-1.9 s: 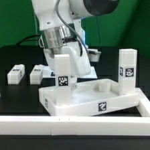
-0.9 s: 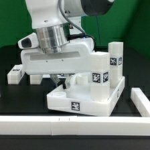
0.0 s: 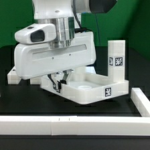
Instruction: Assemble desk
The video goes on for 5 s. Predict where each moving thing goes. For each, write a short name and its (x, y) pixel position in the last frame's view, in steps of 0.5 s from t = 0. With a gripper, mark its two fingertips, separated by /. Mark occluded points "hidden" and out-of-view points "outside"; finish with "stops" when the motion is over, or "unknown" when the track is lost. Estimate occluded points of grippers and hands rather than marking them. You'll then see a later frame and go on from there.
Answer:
white desk top with two legs: (85, 84) (74, 85) (65, 93) (67, 96) (81, 98) (97, 100) (97, 102) stops
gripper: (59, 89)/(61, 88) (60, 90)/(62, 90) (63, 98)/(63, 97) (71, 108)/(71, 107) (89, 112)/(89, 111) (105, 114)/(105, 113) (104, 116)/(102, 112) (105, 119)/(101, 109) (105, 118)/(101, 108) (79, 66)/(82, 63) (73, 66)/(87, 63)

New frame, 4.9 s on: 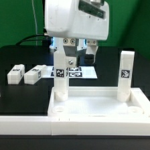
gripper: (75, 67)/(87, 64) (31, 42)/(55, 42) (26, 41)/(56, 41) (1, 53)/(30, 53) outside/(27, 52) outside/(21, 67) (8, 70)/(31, 67) (15, 74)/(37, 72) (16, 75)/(37, 73) (17, 74)/(38, 72) (20, 73)/(41, 72)

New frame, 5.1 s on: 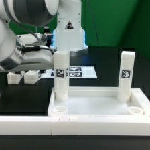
white desk leg: (35, 75) (35, 75) (35, 75) (35, 75) (35, 75) (35, 75) (35, 75) (35, 70) (38, 50) (48, 39) (57, 28)
white desk leg: (16, 74) (16, 74) (16, 74) (15, 74) (12, 74) stops
gripper: (20, 73)/(41, 72) (23, 73)/(43, 71) (23, 73)/(43, 71) (22, 73)/(41, 73) (21, 74)/(40, 73) (26, 74)/(35, 74) (26, 74)/(35, 74) (26, 71)/(35, 71) (29, 49)/(38, 48) (28, 48)/(37, 47) (34, 21)/(45, 20)

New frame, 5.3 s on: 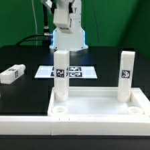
white desk leg: (63, 21) (69, 26) (96, 27) (118, 47) (127, 58) (137, 66) (142, 73) (138, 74) (136, 76) (138, 80) (141, 83)
gripper: (56, 14)/(69, 13) (64, 13)/(77, 12) (90, 7)/(105, 7) (110, 22)/(126, 21) (120, 40)/(135, 39) (133, 47)/(148, 46) (138, 50)/outside (132, 51)/(147, 51) (130, 54)/(144, 54) (133, 59)/(148, 59) (137, 62)/outside

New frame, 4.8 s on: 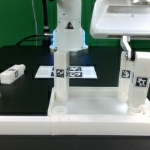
white desk leg: (141, 82) (142, 85) (142, 86) stops
gripper: (135, 60)/(149, 60) (137, 64)/outside (138, 66)/outside (133, 65)/outside (128, 65)/outside (127, 63)/outside (121, 56)/outside (125, 59)/outside (131, 64)/outside (140, 64)/outside (137, 64)/outside

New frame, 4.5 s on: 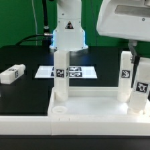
gripper: (140, 64)/outside (137, 64)/outside (137, 65)/(148, 68) (136, 65)/(148, 68) (134, 69)/outside (123, 67)/outside (138, 66)/outside (130, 65)/outside (130, 65)/outside (133, 68)/outside (132, 69)/outside

